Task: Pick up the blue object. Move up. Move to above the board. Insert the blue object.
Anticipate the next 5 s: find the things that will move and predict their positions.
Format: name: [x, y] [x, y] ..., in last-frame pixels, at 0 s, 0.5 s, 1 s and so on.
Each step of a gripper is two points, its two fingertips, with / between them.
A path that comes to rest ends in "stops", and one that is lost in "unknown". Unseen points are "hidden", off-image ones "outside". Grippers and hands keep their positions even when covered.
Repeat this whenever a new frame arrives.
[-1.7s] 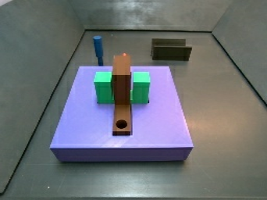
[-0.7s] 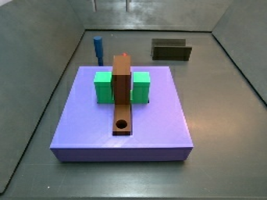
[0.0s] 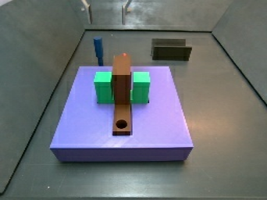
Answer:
blue peg: [98, 51] [98, 51] [98, 51] [98, 51] [97, 51] [96, 51] [95, 50] [94, 50] [93, 42] [89, 20] hidden
gripper: [123, 23]/[91, 22] [115, 32]/[84, 32] [111, 39]/[81, 39] [111, 46]/[82, 45] [111, 49]/[82, 48] [103, 48]/[90, 48] [101, 47]/[88, 47] [100, 47]/[87, 47] [100, 44]/[87, 43] [96, 8]/[81, 8] outside

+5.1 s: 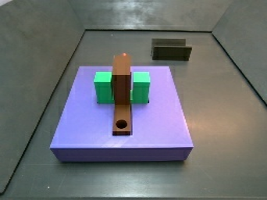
blue peg: hidden hidden hidden [123, 26] [127, 43] [130, 68] [126, 83] [122, 93] [121, 100] stops
gripper: outside outside outside outside [145, 33]/[113, 35] [144, 62]/[115, 64] [139, 78]/[111, 79] [135, 87]/[108, 88] [133, 96]/[107, 96] [134, 94]/[108, 95] [134, 93]/[109, 93]

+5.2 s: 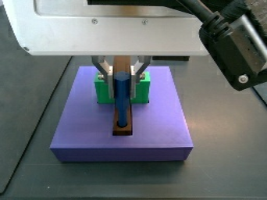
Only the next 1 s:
blue peg: [122, 98] [121, 102] [124, 105]
gripper: [134, 93]/[109, 93] [131, 96]/[106, 96] [137, 104]/[113, 104]

